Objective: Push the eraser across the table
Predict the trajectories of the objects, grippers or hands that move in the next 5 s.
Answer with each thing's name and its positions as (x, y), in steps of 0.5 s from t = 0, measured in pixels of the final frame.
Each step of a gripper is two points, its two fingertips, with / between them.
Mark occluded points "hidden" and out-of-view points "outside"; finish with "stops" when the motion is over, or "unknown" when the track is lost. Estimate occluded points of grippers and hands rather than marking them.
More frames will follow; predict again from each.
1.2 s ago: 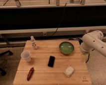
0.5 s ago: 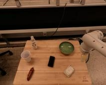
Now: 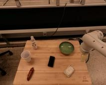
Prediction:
black rectangular eraser: (52, 62) (52, 62) (52, 62) (52, 62) (52, 62) (52, 62) (52, 62) (51, 61) (49, 61) (47, 61) (45, 61)
robot's right gripper: (82, 61)/(79, 49) (82, 62)/(78, 50) (74, 64)/(71, 52) (67, 67)/(63, 55) (64, 68)/(61, 58) (61, 65)/(60, 62) (58, 65)/(58, 64) (55, 63)/(54, 62) (53, 62)/(52, 61) (49, 62)/(49, 61) (48, 61)/(48, 61)

